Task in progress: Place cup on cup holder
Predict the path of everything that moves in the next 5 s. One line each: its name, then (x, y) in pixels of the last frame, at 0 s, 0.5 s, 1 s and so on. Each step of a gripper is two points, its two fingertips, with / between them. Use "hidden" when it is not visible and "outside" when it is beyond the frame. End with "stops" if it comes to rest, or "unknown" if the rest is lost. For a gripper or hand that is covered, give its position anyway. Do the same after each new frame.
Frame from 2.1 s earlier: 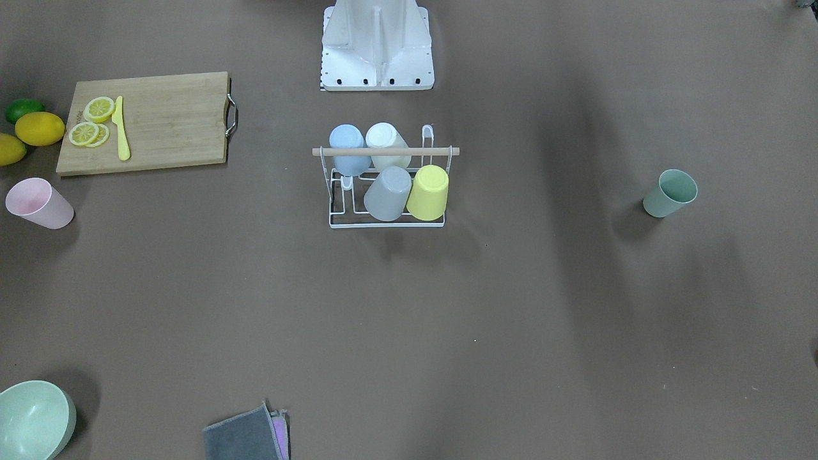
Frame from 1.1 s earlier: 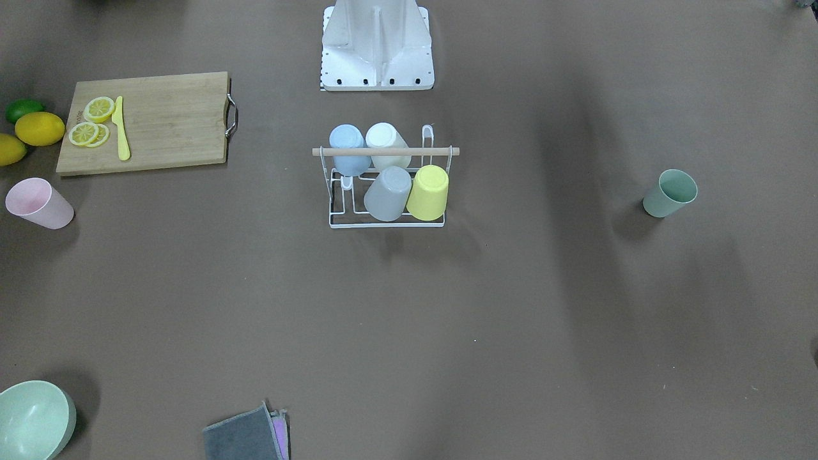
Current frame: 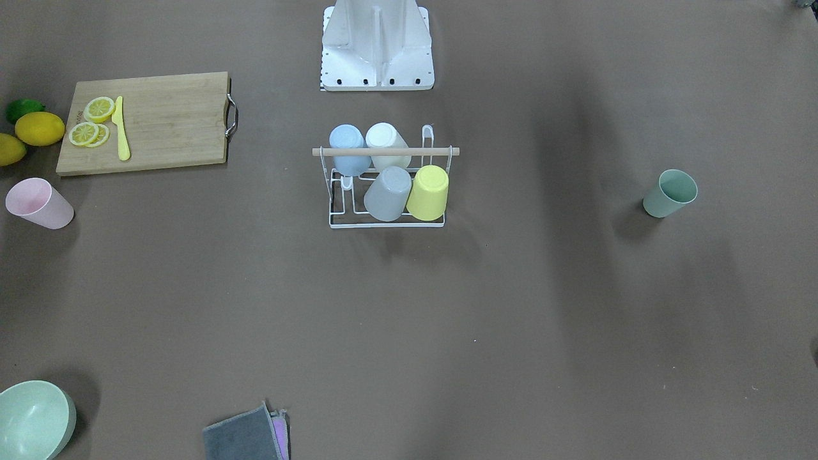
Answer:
robot's left gripper: outside outside outside/(795, 203) outside/(781, 230) (799, 240)/(748, 229) (751, 239)/(702, 229) (718, 244)/(671, 233) (687, 242)/(642, 231) (681, 234)/(636, 224) (679, 230)/(635, 219) (681, 229)/(638, 217)
robot's right gripper: outside outside outside (24, 256)/outside (32, 241)/outside (40, 235)/outside (50, 229)/outside (56, 225)/(7, 231) (59, 222)/(11, 226) (65, 219)/(18, 224) (69, 216)/(22, 221)

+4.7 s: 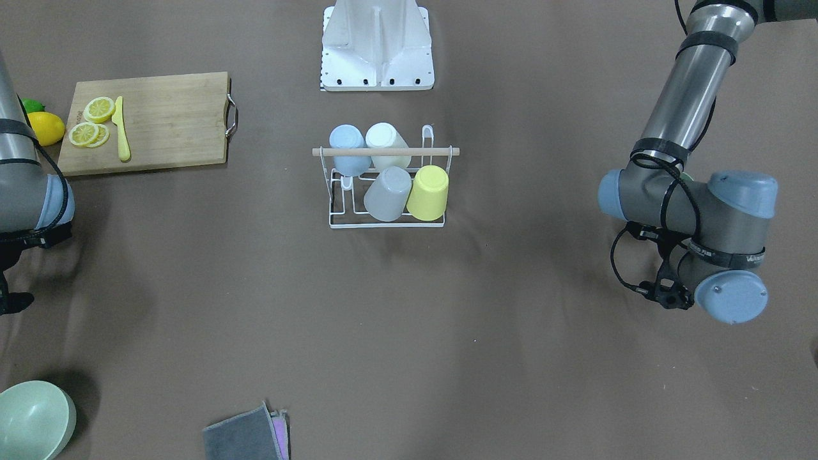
robot's left gripper: (680, 230)/(637, 218) (681, 227)/(638, 216) (678, 222)/(637, 211) (680, 218)/(639, 206) (681, 216)/(639, 204) (683, 215)/(641, 202) (680, 213)/(639, 199) (679, 209)/(639, 195) stops
robot's right gripper: (67, 218)/(20, 223) (68, 215)/(21, 220) (68, 212)/(21, 217) (72, 209)/(27, 214) (71, 208)/(30, 212) (68, 208)/(35, 211) (52, 215)/(19, 218) (34, 221)/(3, 226) (59, 218)/(31, 225) (108, 217)/(89, 225) (126, 217)/(115, 228)

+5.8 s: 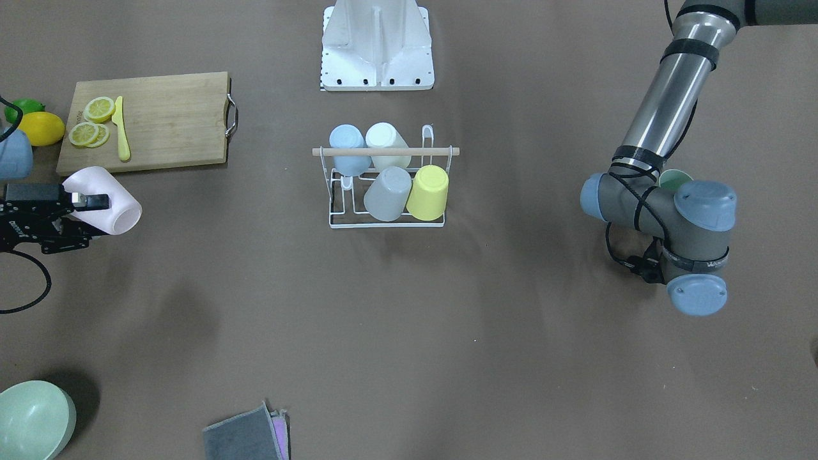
pink cup: (104, 201) (113, 181) (122, 162) (131, 142) (178, 152) (225, 162) (260, 166) (290, 168) (311, 168) (326, 168) (341, 168)
mint green cup: (668, 193) (677, 188) (686, 183) (695, 178) (719, 155) (743, 132) (757, 123) (766, 119) (770, 116) stops
robot's left gripper: (680, 204)/(642, 190) (676, 200)/(647, 190) (686, 195)/(657, 184) (705, 190)/(675, 178) (732, 171)/(699, 159) (760, 139)/(724, 127) (775, 127)/(739, 116) (783, 125)/(746, 116) (788, 134)/(750, 128) (784, 133)/(747, 129) (779, 125)/(742, 121)
robot's right gripper: (111, 207)/(121, 227) (77, 159)/(107, 192) (74, 131)/(106, 177) (122, 121)/(147, 169) (168, 123)/(188, 167) (215, 137)/(233, 177) (256, 144)/(272, 179) (280, 145)/(294, 178) (308, 140)/(324, 171) (329, 134)/(346, 163) (337, 132)/(355, 160)

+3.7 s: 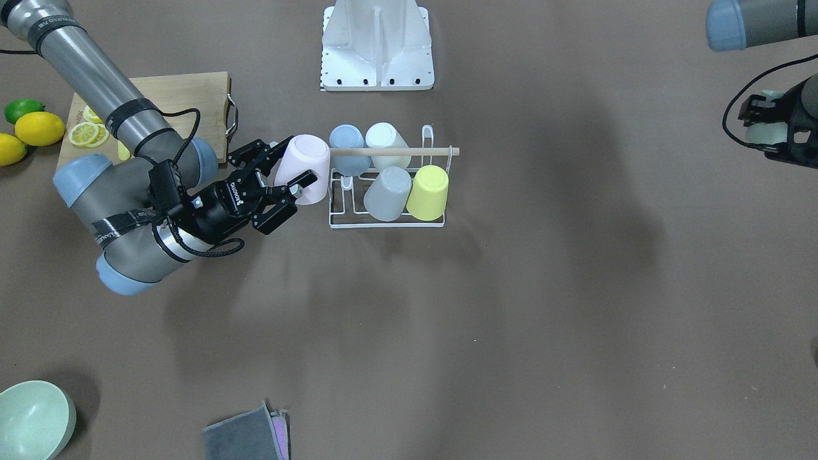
pink cup: (303, 169) (318, 168) (332, 168) (347, 167) (348, 182) (348, 195) stops
mint green cup: (771, 118) (770, 115) (770, 113) (769, 111) (760, 127) (749, 142) (684, 147) (622, 149) (584, 134) (533, 113) (483, 93)
robot's left gripper: (786, 129)/(748, 122) (786, 135)/(748, 130) (779, 129)/(743, 126) (781, 121)/(745, 117) (780, 122)/(744, 118) (758, 156)/(723, 148) (692, 184)/(659, 168) (625, 171)/(594, 148) (589, 159)/(558, 130) (515, 144)/(483, 114) (472, 109)/(440, 84)
robot's right gripper: (294, 144)/(309, 175) (319, 136)/(335, 166) (334, 133)/(351, 161) (336, 132)/(354, 161) (313, 143)/(335, 185) (261, 157)/(278, 204) (199, 143)/(223, 192) (145, 154)/(175, 206) (107, 169)/(145, 213) (54, 192)/(91, 229) (16, 220)/(35, 250)

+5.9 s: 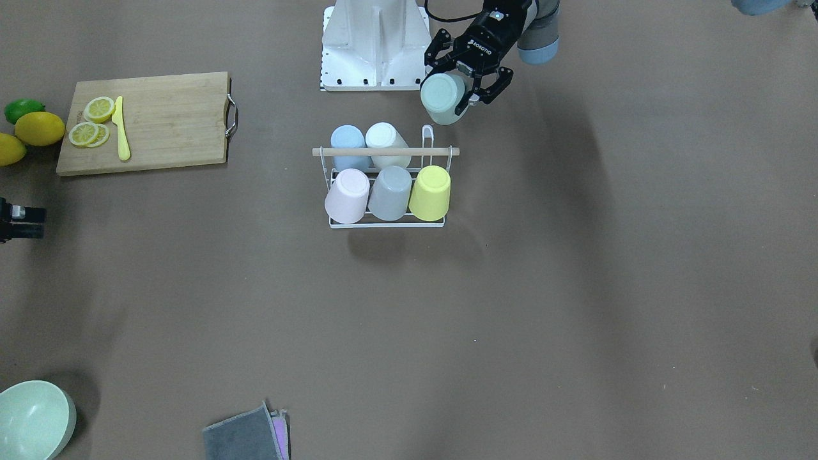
mint green cup: (444, 98) (437, 108) (431, 114) (427, 116) (425, 115) (425, 112) (425, 112) (425, 113) (426, 114) (426, 127) (427, 140)
robot's left gripper: (454, 113)/(422, 93) (447, 128)/(416, 109) (441, 129)/(410, 110) (436, 131)/(405, 113) (432, 129)/(402, 111) (432, 127)/(402, 108) (435, 126)/(404, 107) (435, 127)/(405, 108) (435, 128)/(405, 109) (441, 129)/(403, 106) (445, 128)/(404, 103)
robot's right gripper: (47, 218)/(45, 231) (26, 207)/(12, 218) (13, 192)/outside outside outside outside outside outside outside outside outside

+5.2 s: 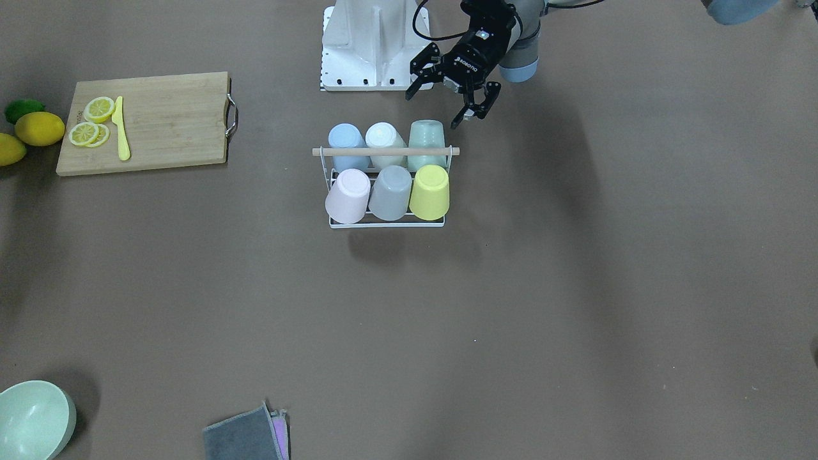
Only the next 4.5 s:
robot's left gripper: (450, 127)/(407, 100) (464, 143)/(420, 114) (532, 222)/(483, 191) (640, 278)/(581, 250) (736, 244)/(677, 229) outside/(767, 202) outside outside stops

